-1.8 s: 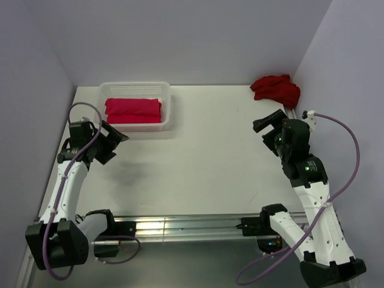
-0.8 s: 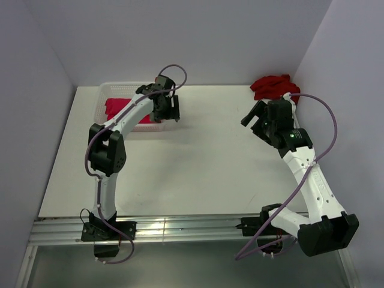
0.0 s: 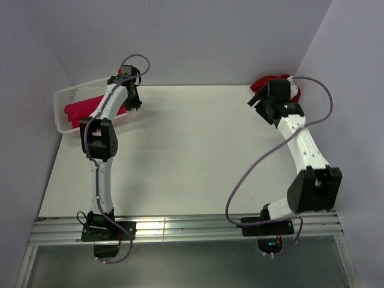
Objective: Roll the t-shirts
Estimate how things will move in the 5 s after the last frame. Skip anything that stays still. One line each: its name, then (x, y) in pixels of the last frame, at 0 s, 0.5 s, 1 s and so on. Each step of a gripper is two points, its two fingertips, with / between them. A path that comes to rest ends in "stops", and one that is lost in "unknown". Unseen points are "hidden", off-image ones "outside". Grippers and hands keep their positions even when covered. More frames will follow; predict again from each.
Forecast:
dark red t-shirt: (277, 90) (277, 90) (276, 90) (271, 88) (252, 104) (226, 133) (203, 157) (203, 157) (203, 157) (203, 156) (200, 147)
robot's left gripper: (132, 111)/(136, 110) (124, 111)/(142, 105) (124, 112)/(143, 103) (129, 117)/(147, 107) (140, 119)/(157, 109) (137, 122)/(154, 112) (140, 138)/(157, 129) (118, 138)/(134, 123) (115, 142)/(130, 127) (115, 143)/(131, 129) (140, 142)/(156, 132)
robot's right gripper: (251, 104)/(264, 115) (261, 90)/(270, 104) (268, 89)/(271, 104) (264, 88)/(264, 88) (219, 61)/(219, 61) (233, 128)/(244, 138) (204, 153)/(218, 155) (164, 170)/(177, 163) (156, 171)/(166, 161) (172, 162)/(172, 162) (174, 132)/(174, 132)

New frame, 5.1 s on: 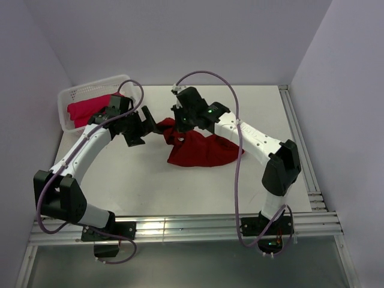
dark red t-shirt: (200, 146) (199, 149) (199, 149) (199, 149) (199, 150) (199, 150) (198, 149) (198, 138) (192, 111) (197, 146) (195, 158)
robot's left gripper: (144, 142)/(160, 131) (158, 132)/(166, 127) (154, 134)/(169, 124) (151, 140)/(164, 132) (159, 140)/(161, 139) (160, 130)/(160, 130) (162, 129)/(162, 129) (163, 115)/(163, 115) (176, 63)/(176, 63) (187, 65)/(187, 65) (162, 81)/(162, 81)
robot's right gripper: (175, 129)/(175, 129) (176, 141)/(176, 141) (175, 140)/(175, 140) (176, 139)/(176, 139) (175, 139)/(175, 139) (170, 138)/(179, 137) (168, 138)/(177, 137) (178, 128)/(178, 128) (209, 75)/(209, 75) (226, 84)/(226, 84) (217, 98)/(229, 104)

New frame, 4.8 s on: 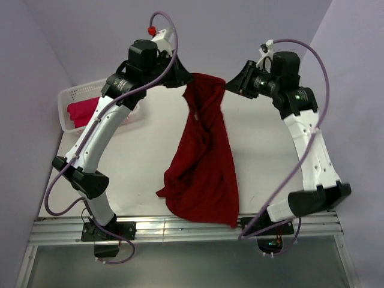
dark red t-shirt: (202, 162) (184, 152) (176, 148) (176, 148) (176, 148) (176, 148) (176, 148) (176, 148) (193, 152) (206, 148) (211, 144)
robot's left gripper: (192, 76)/(192, 76) (153, 101)/(153, 101) (154, 97)/(154, 97) (151, 99)/(151, 99) (151, 105)/(151, 105) (150, 101)/(150, 101) (149, 101)/(149, 101) (149, 104)/(149, 104) (147, 124)/(147, 124) (139, 131)/(139, 131) (134, 120)/(141, 117)
robot's right gripper: (225, 86)/(228, 88) (221, 148)/(234, 152) (215, 150)/(226, 156) (215, 154)/(217, 155) (237, 115)/(240, 118) (200, 160)/(211, 166) (196, 174)/(206, 182) (202, 179)/(202, 179) (238, 165)/(238, 165) (256, 141)/(256, 141) (266, 143)/(266, 143)

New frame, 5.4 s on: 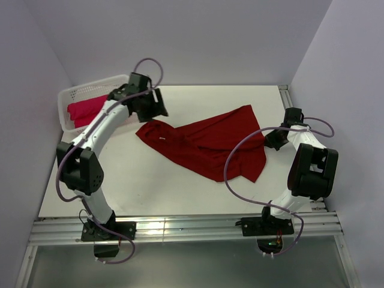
dark red t-shirt: (211, 145) (211, 145) (211, 145) (211, 145) (204, 147) stops
robot's left gripper: (154, 120)/(168, 115) (177, 138)/(191, 135) (184, 139)/(191, 138) (176, 144)/(176, 144) (144, 169)/(144, 169) (128, 166)/(148, 158) (183, 154)/(203, 152) (195, 152)/(214, 152) (199, 152)/(217, 152) (198, 155)/(215, 157) (202, 160)/(209, 161)
robot's right gripper: (264, 144)/(264, 144) (263, 145)/(263, 145) (262, 144)/(262, 144) (262, 142)/(262, 142) (265, 138)/(265, 138) (261, 133)/(266, 142) (238, 142)/(244, 149) (255, 162)/(259, 169) (257, 174)/(261, 181) (261, 173)/(261, 174) (262, 171)/(262, 171)

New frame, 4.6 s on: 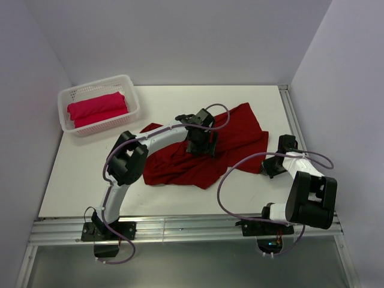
dark red t-shirt: (203, 149) (203, 149) (202, 148) (201, 150) (200, 153) (202, 151) (210, 143) (214, 138) stops
robot's left gripper: (199, 156)/(214, 158) (202, 161)/(210, 162) (203, 160)/(203, 160) (191, 160)/(191, 160) (195, 211)/(207, 220) (162, 178)/(179, 173) (164, 156)/(180, 153) (179, 123)/(192, 118) (164, 131)/(180, 127) (196, 168)/(212, 171) (201, 178)/(211, 180)
robot's right gripper: (261, 172)/(261, 172) (262, 170)/(262, 170) (265, 159)/(265, 159) (268, 144)/(268, 144) (267, 145)/(267, 145) (268, 145)/(268, 145) (279, 147)/(279, 147) (286, 151)/(286, 151) (278, 159)/(278, 159) (277, 162)/(277, 162) (277, 162)/(277, 162)

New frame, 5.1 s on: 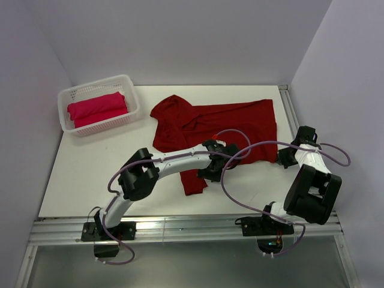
dark red t-shirt: (212, 136) (212, 136) (212, 136) (212, 137) (211, 140) (210, 142) (210, 144) (209, 148) (208, 150) (209, 145) (208, 125)
robot's left gripper: (202, 179)/(211, 181) (204, 186)/(210, 188) (205, 185)/(206, 185) (203, 181)/(203, 181) (168, 174)/(168, 174) (147, 193)/(147, 193) (154, 187)/(154, 187) (145, 204)/(145, 204) (149, 190)/(149, 190) (145, 162)/(145, 162) (139, 100)/(139, 100)
robot's right gripper: (277, 161)/(277, 161) (277, 161)/(277, 161) (276, 161)/(276, 161) (276, 161)/(276, 161) (272, 167)/(272, 167) (273, 171)/(273, 171) (275, 169)/(275, 169) (279, 175)/(279, 175) (276, 174)/(276, 174) (280, 164)/(280, 164) (279, 109)/(279, 109)

